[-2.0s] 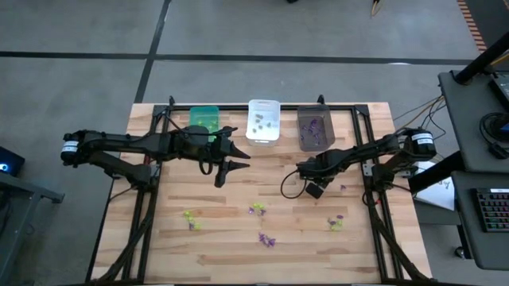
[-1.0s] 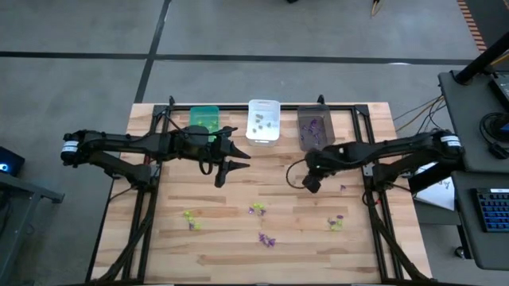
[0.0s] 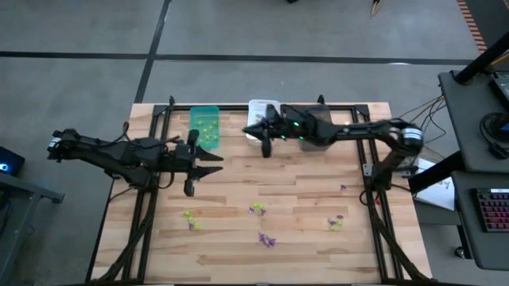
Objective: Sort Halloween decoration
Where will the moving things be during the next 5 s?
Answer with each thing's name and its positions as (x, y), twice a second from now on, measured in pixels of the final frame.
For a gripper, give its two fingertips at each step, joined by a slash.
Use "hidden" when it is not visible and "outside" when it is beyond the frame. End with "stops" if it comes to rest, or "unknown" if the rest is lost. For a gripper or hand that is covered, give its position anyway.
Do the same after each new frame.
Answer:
green toy spider: (242, 130) (216, 117) (208, 119) (209, 124) (209, 128) stops
robot's left gripper: (223, 160)/(223, 167) (208, 155)/(208, 162) (209, 156)/(208, 162) (212, 157)/(211, 163) (214, 159)/(213, 165) (216, 168)/(218, 173) (201, 196)/(203, 200) (186, 215)/(186, 220) (186, 211)/(187, 217) (185, 211)/(187, 218) (183, 208)/(184, 215)
robot's right gripper: (244, 130)/(244, 130) (217, 116)/(217, 116) (211, 118)/(211, 118) (210, 122)/(212, 118) (217, 128)/(218, 123) (255, 147)/(255, 143) (270, 164)/(270, 160) (269, 168)/(269, 164) (269, 169)/(269, 165) stops

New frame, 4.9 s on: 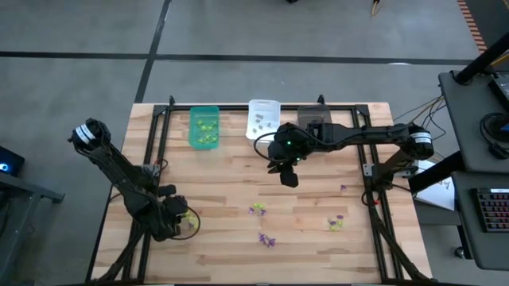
green toy spider: (188, 215) (188, 215) hidden hidden hidden hidden hidden hidden hidden hidden (204, 128)
robot's left gripper: (183, 208)/(184, 215) (184, 210)/(184, 214) (184, 212)/(184, 212) (186, 212)/(186, 212) (193, 199)/(193, 199) (201, 166)/(201, 166) (198, 138)/(198, 138) (205, 130)/(205, 130) (205, 130)/(206, 132) (210, 132)/(212, 135) (225, 146)/(227, 150)
robot's right gripper: (269, 172)/(268, 169) (269, 172)/(268, 169) (269, 172)/(269, 169) (269, 172)/(269, 169) (271, 175)/(271, 171) (283, 187)/(283, 184) (290, 200)/(289, 197) (292, 206)/(291, 202) stops

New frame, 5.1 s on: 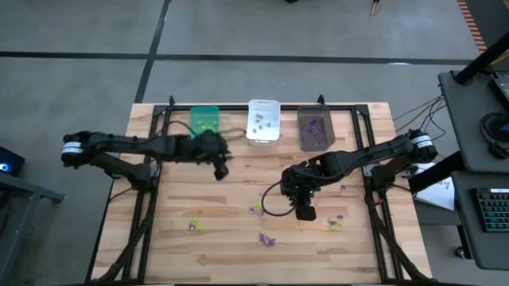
purple toy spider: (251, 210) (251, 210) (251, 210) (251, 210) (251, 210) (252, 210) (253, 210) (253, 209) (253, 208) (255, 207) (264, 207)
green toy spider: (257, 206) (257, 206) (257, 206) (257, 206) (257, 206) (258, 206) (259, 206) (261, 202) (265, 194) (268, 187) (268, 187)
robot's left gripper: (230, 153)/(232, 157) (238, 197)/(238, 201) (246, 207)/(246, 211) (246, 206)/(247, 216) (248, 206)/(250, 215) (249, 204)/(252, 213) (248, 206)/(250, 210) (249, 209)/(249, 209) (249, 207)/(249, 208) (252, 207)/(252, 207) (261, 206)/(261, 206)
robot's right gripper: (291, 205)/(291, 201) (291, 207)/(290, 204) (291, 208)/(290, 204) (295, 219)/(294, 215) (294, 219)/(293, 214) (293, 219)/(293, 214) (293, 219)/(292, 214) (293, 218)/(292, 214) (283, 219)/(282, 215) (270, 212)/(269, 205) (268, 211)/(267, 203)

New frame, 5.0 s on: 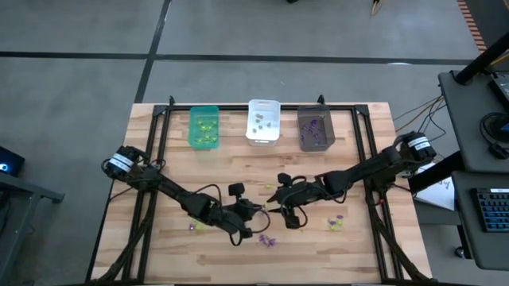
purple toy spider: (264, 207) (266, 206) (266, 206) (266, 206) hidden hidden hidden hidden hidden (313, 130) (313, 130)
robot's left gripper: (261, 206)/(261, 206) (264, 206)/(264, 206) (264, 206)/(264, 206) (263, 204)/(264, 207) (261, 200)/(263, 210) (261, 200)/(263, 210) (261, 196)/(264, 206) (262, 192)/(264, 201) (263, 187)/(265, 196) (268, 189)/(267, 198) (266, 182)/(266, 191)
robot's right gripper: (268, 211)/(267, 203) (266, 212)/(265, 204) (265, 207)/(265, 204) (266, 206)/(266, 204) (277, 180)/(277, 179) (305, 125)/(306, 124) (317, 119)/(317, 118) (314, 120)/(318, 117) (316, 115)/(320, 112) (313, 122)/(317, 118) (302, 157)/(303, 152)

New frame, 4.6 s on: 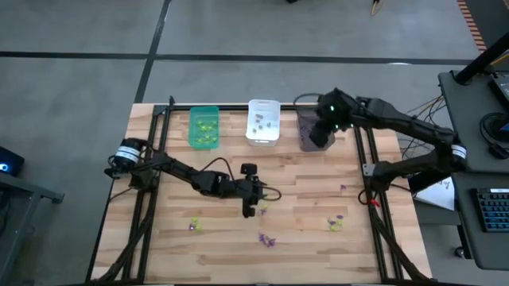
green toy spider: (268, 187) (268, 187) (268, 187) (269, 187) (270, 184) (270, 172) (270, 172) (270, 172) (270, 172) (270, 172) hidden
robot's left gripper: (267, 186)/(267, 194) (266, 183)/(266, 191) (266, 182)/(267, 190) (266, 180)/(266, 188) (265, 184)/(265, 187) (265, 185)/(265, 185) (262, 180)/(262, 180) (265, 171)/(265, 171) stops
robot's right gripper: (312, 128)/(315, 124) (299, 165)/(301, 160) (289, 182)/(289, 177) (289, 180)/(289, 175) (289, 179)/(289, 175) (288, 177)/(289, 172) (282, 175)/(284, 171) (274, 171)/(274, 169) (271, 172)/(272, 171) stops

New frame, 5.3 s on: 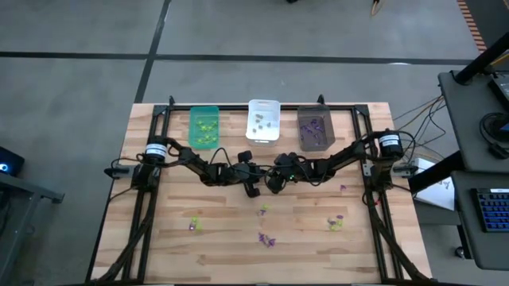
robot's left gripper: (266, 172)/(266, 172) (265, 173)/(265, 173) (259, 172)/(259, 172) (253, 182)/(252, 185) (256, 178)/(255, 187) (262, 181)/(261, 187) (261, 184)/(261, 184) (261, 183)/(261, 183) (257, 179)/(257, 179) (222, 141)/(222, 141) (201, 118)/(201, 118)
robot's right gripper: (267, 172)/(270, 168) (268, 169)/(268, 169) (265, 172)/(265, 172) (257, 184)/(257, 184) (258, 185)/(258, 185) (258, 186)/(258, 186) (258, 186)/(258, 186) (258, 189)/(258, 183) (258, 184)/(259, 175) stops

